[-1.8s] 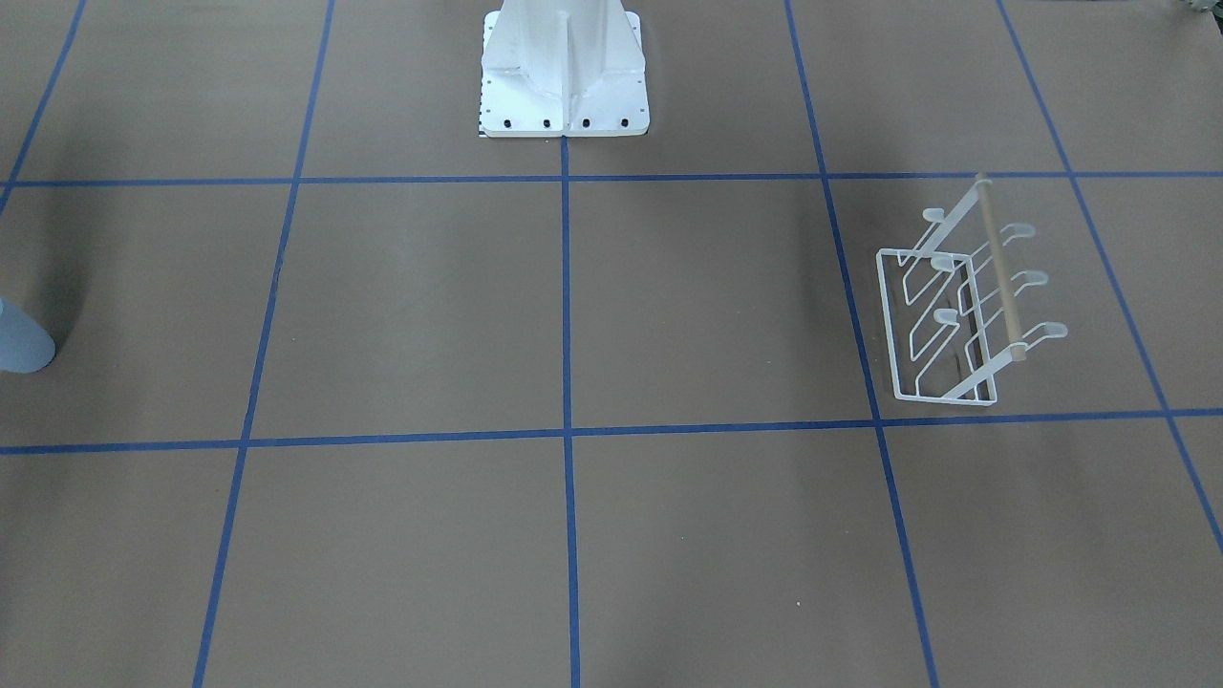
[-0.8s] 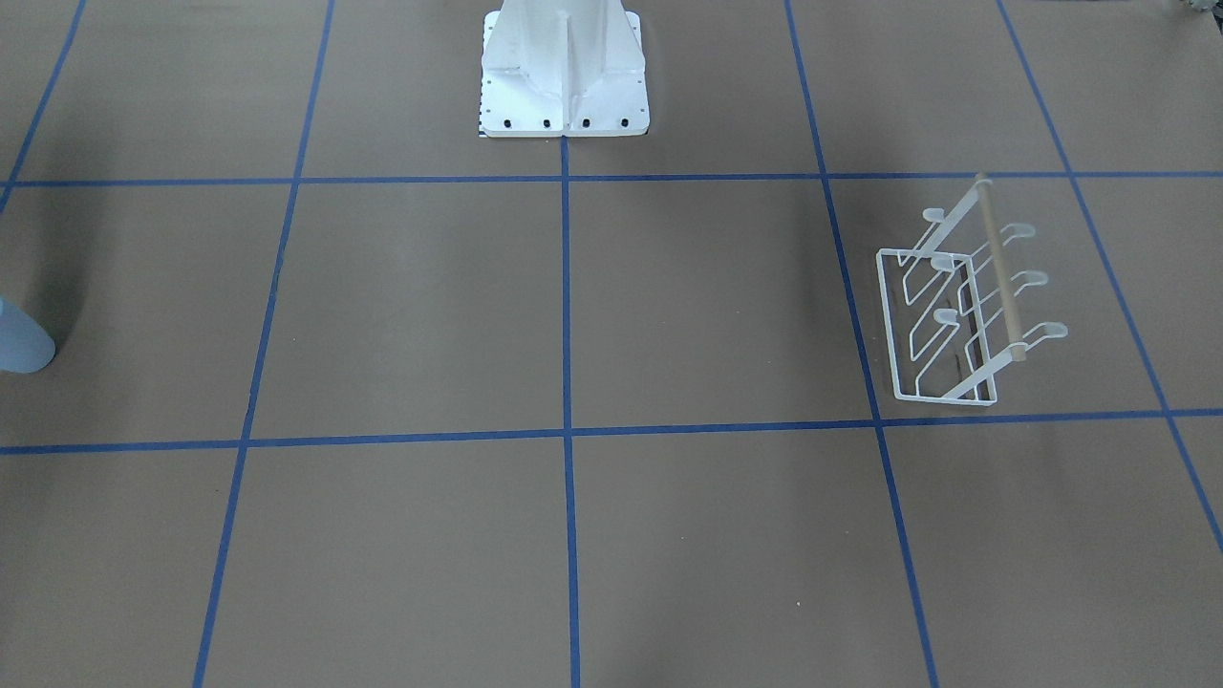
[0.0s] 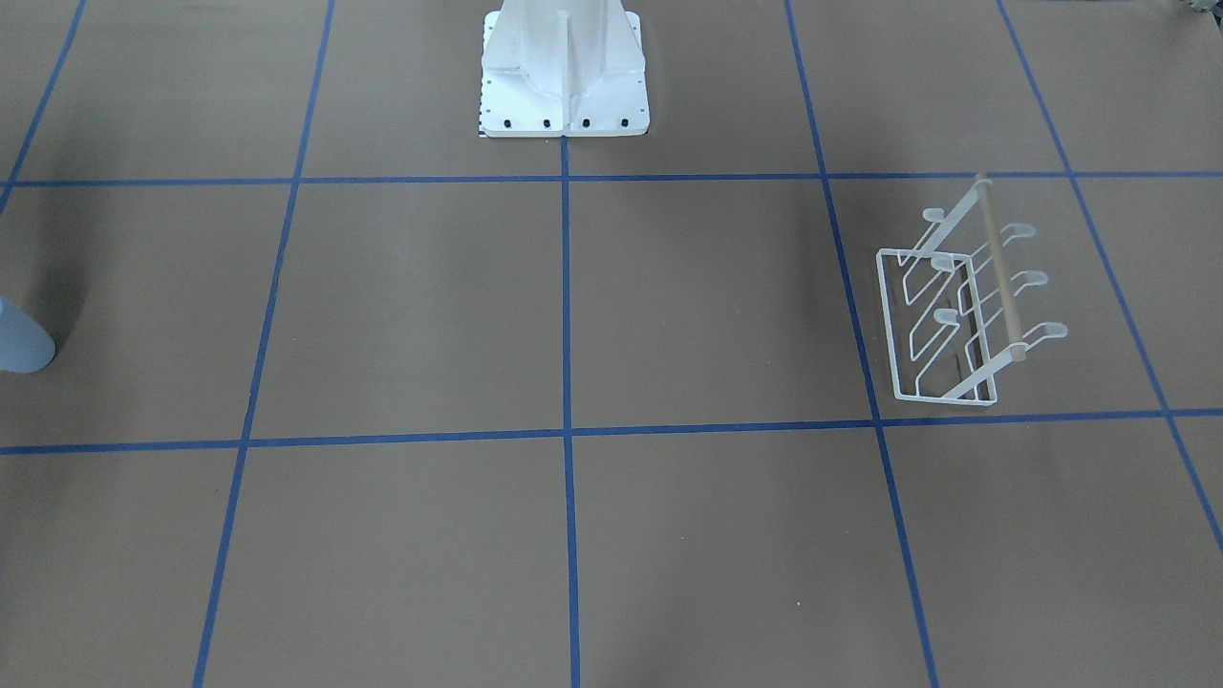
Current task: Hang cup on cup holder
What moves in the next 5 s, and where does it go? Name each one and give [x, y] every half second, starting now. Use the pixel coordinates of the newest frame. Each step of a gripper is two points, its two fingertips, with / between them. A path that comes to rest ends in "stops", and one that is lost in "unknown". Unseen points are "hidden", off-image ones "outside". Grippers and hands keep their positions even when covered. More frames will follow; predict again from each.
light blue cup: [13, 334] [13, 334] [13, 334] [13, 334] [13, 334] [11, 334] [9, 334] [25, 311] [56, 272] [87, 237] [133, 272]
robot's left gripper: outside outside outside outside outside outside outside outside outside/[1212, 249] [1166, 290]/[1096, 274] [1119, 304]/[1049, 285]
robot's right gripper: outside outside outside outside outside outside outside outside [4, 293]/[2, 294] [49, 249]/[48, 250] [85, 310]/[82, 312]

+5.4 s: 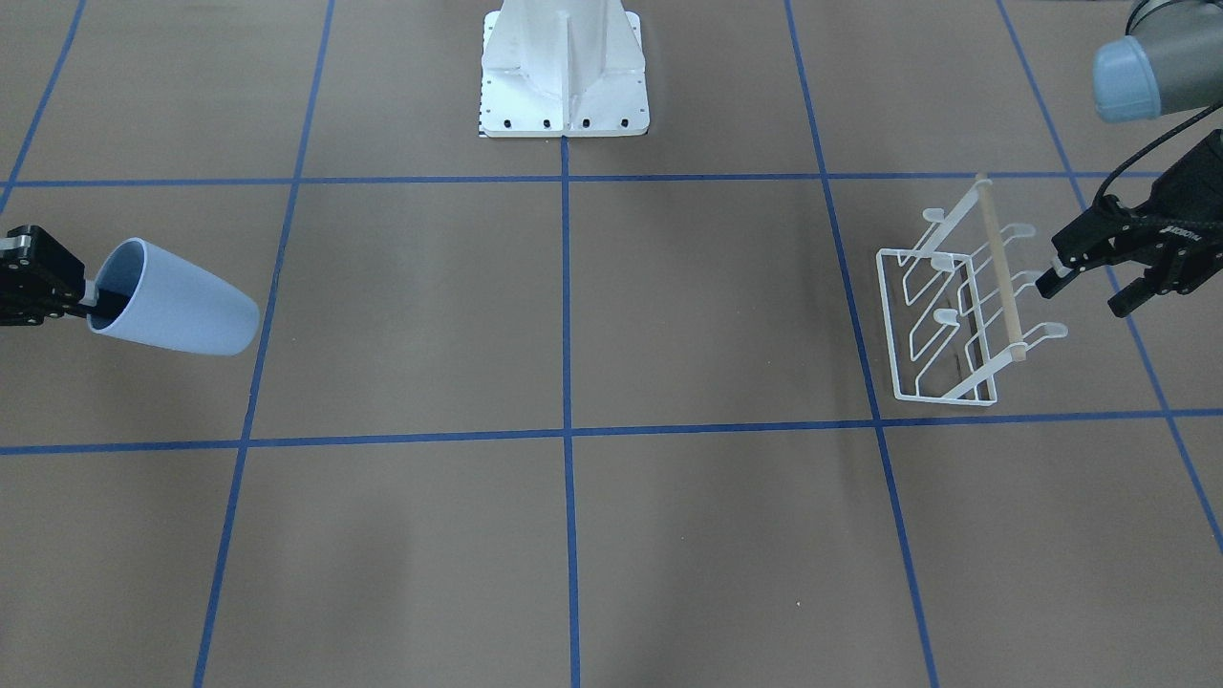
light blue cup: [174, 302] [214, 262] [253, 223] [300, 197] [373, 224] [432, 236] [477, 235] [523, 234] [541, 224] [547, 214] [550, 210]
robot's left gripper: [1114, 311]/[1044, 292] [1108, 313]/[1038, 295] [1024, 310]/[958, 294] [840, 275]/[776, 254] [750, 255]/[701, 227] [659, 227]/[639, 194] [625, 223]/[622, 188] [599, 220]/[598, 185] [596, 224]/[598, 189] [591, 215]/[595, 179] [579, 210]/[580, 183]
robot's right gripper: [127, 320]/[124, 322] [168, 229]/[167, 231] [197, 193]/[198, 195] [280, 220]/[281, 222] [353, 242]/[354, 243] [427, 260]/[427, 261] [481, 256]/[482, 257] [502, 249]/[502, 249] [509, 235]/[509, 236] [516, 228]/[516, 229] [522, 224]/[522, 225]

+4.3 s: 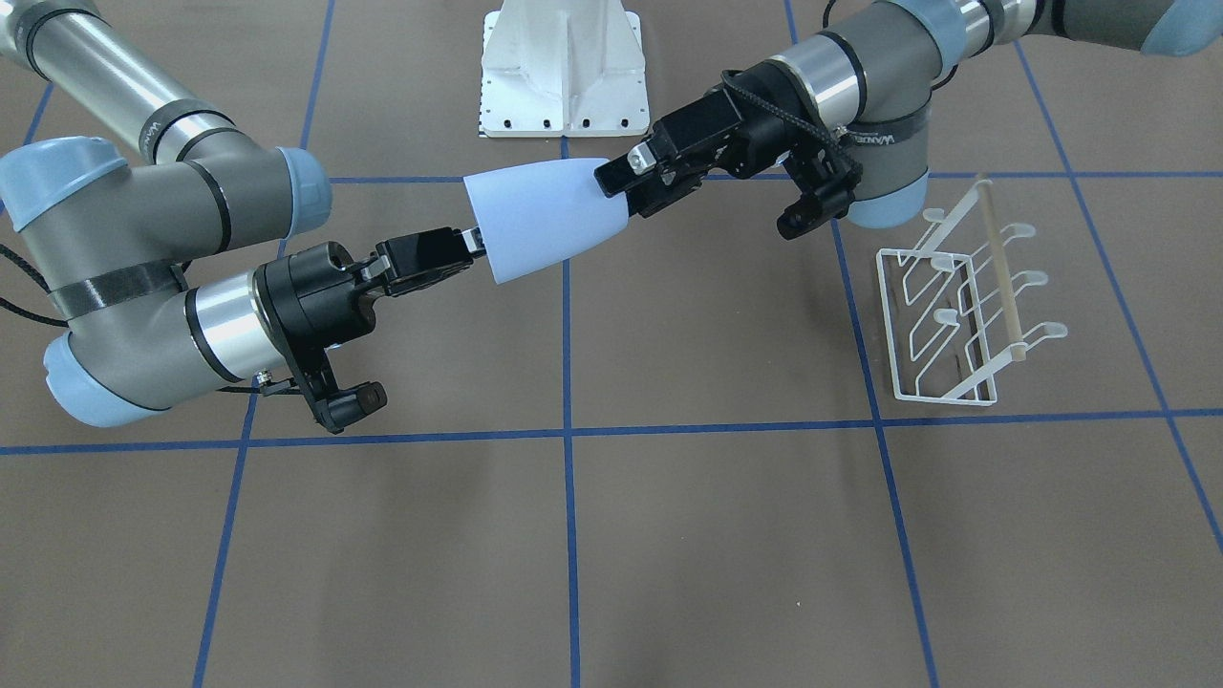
light blue cup: [547, 216] [549, 212] [552, 207] [599, 210] [661, 230] [721, 259] [803, 287] [912, 314] [999, 316] [1081, 335] [1126, 357]
robot's left gripper: [592, 219]/[596, 182] [586, 213]/[590, 178] [580, 205]/[582, 178] [620, 204]/[629, 176] [711, 240]/[728, 210] [770, 268]/[787, 237] [809, 287]/[819, 257] [925, 309]/[922, 291] [1057, 298]/[1048, 289] [1124, 312]/[1107, 298] outside/[1192, 371]
robot's right gripper: [514, 230]/[514, 231] [520, 225]/[520, 226] [518, 223]/[519, 230] [412, 234]/[421, 264] [271, 283]/[269, 322] [200, 333]/[190, 355] [156, 347]/[122, 364] [77, 371]/[8, 387] [11, 409]/outside outside outside

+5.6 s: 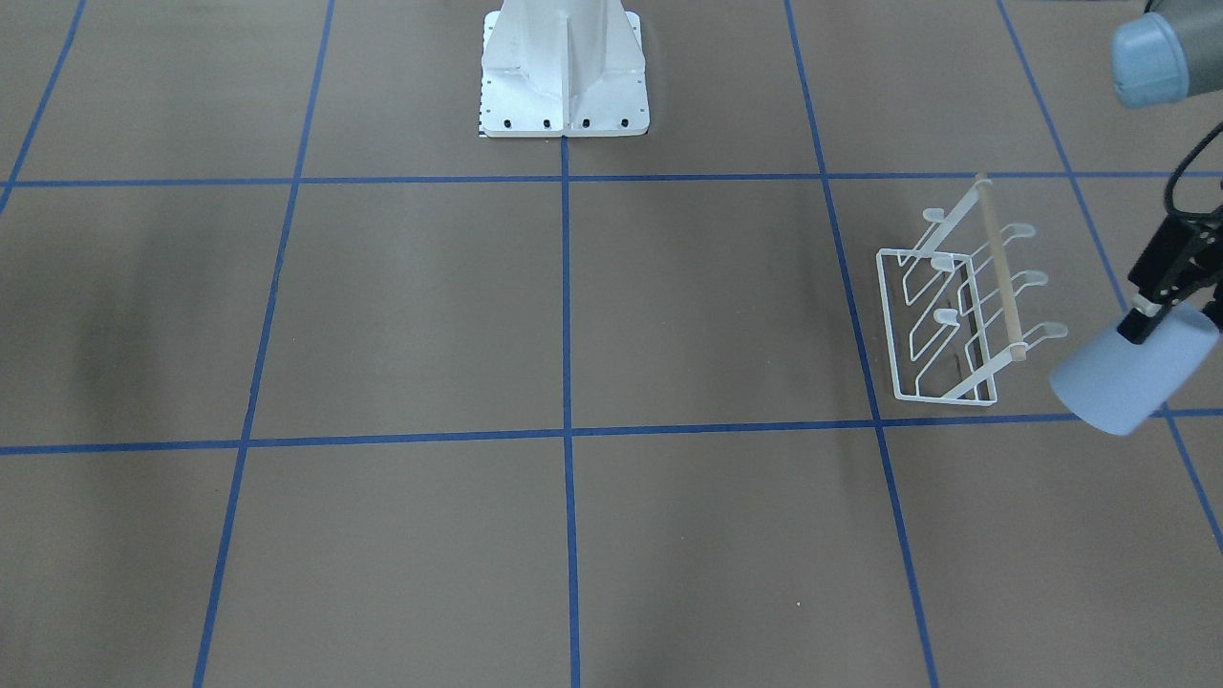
light blue cup: [1135, 369] [1061, 316] [998, 280] [966, 281] [962, 289] [957, 298] [943, 309] [931, 320] [928, 329] [924, 338] [923, 340]
robot's left gripper: [1191, 347]/[1132, 340] [1085, 275]/[1026, 275] [1047, 260]/[988, 261] [1014, 261]/[955, 261] [1011, 272]/[951, 271] [1008, 281]/[948, 281] [995, 291]/[937, 291] [992, 292]/[926, 293] [1033, 277]/[952, 272] [1142, 284]/[1057, 275] outside/[1180, 275]

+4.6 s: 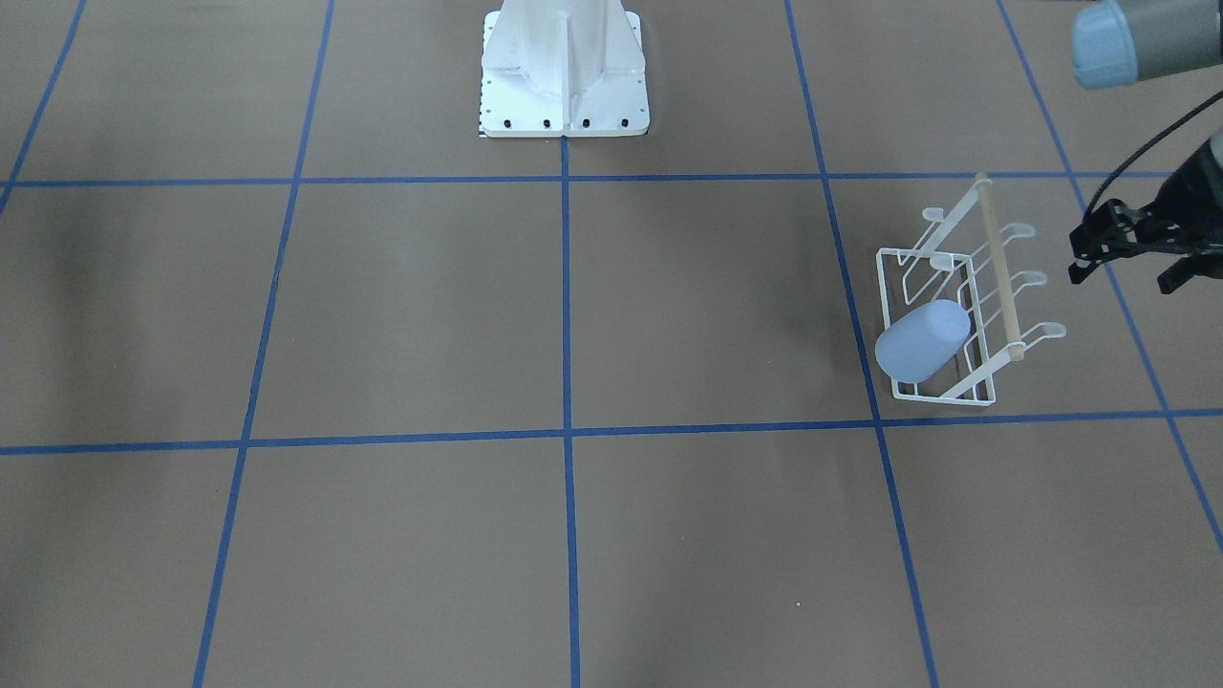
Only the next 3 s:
robot's left gripper: [1164, 289]/[1079, 278] outside/[1199, 273] outside/[1219, 296] outside/[1210, 298] outside/[1198, 292] stops

